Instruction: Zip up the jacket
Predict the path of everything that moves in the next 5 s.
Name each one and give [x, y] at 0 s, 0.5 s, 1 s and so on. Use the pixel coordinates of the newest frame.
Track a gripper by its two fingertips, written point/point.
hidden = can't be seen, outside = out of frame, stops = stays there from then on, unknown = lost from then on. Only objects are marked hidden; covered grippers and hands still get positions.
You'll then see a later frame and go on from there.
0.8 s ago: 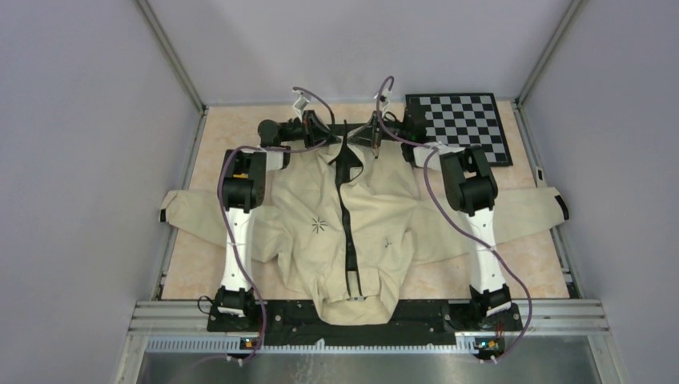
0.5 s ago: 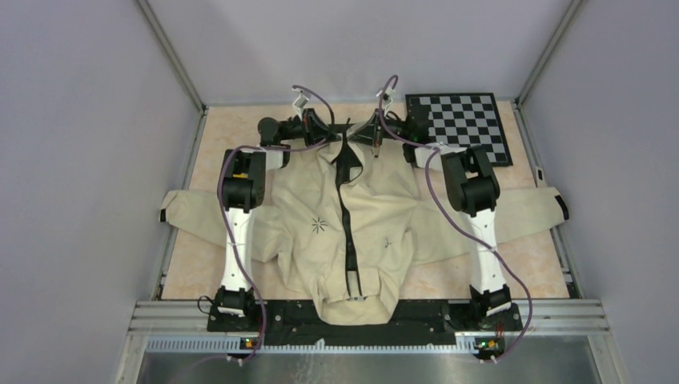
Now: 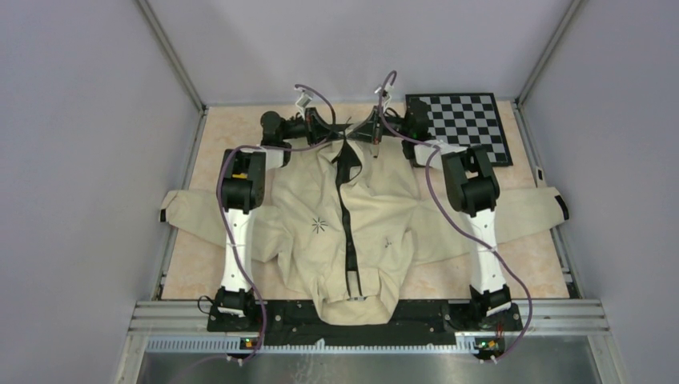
robot's left gripper: [343, 136]/[343, 136] [340, 135]/[340, 135] [341, 133]/[342, 134] [331, 114]/[340, 119] [344, 103]/[359, 106] [343, 102]/[354, 103] [343, 106]/[352, 107] [349, 109]/[350, 109] [347, 111]/[347, 111] [342, 125]/[342, 125] [352, 155]/[352, 155]
robot's right gripper: [346, 137]/[346, 137] [347, 133]/[347, 133] [349, 131]/[349, 131] [349, 130]/[349, 130] [350, 131]/[350, 131] [350, 130]/[350, 130] [350, 130]/[350, 130] [350, 129]/[350, 129] [350, 115]/[350, 115] [349, 100]/[349, 100] [349, 89]/[349, 89]

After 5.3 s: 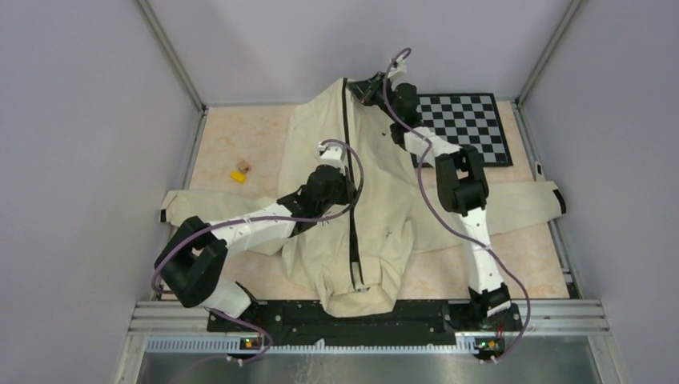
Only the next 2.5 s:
robot's left gripper: [353, 186]/[353, 186] [358, 242]/[358, 242] [360, 281]/[360, 281] [348, 272]/[377, 281] [344, 191]/[374, 204] [285, 140]/[317, 158]
robot's right gripper: [348, 84]/[348, 84] [350, 91]/[350, 91] [352, 95]/[352, 95] [355, 111]/[375, 113] [422, 134]/[452, 132] [531, 165]/[571, 157]

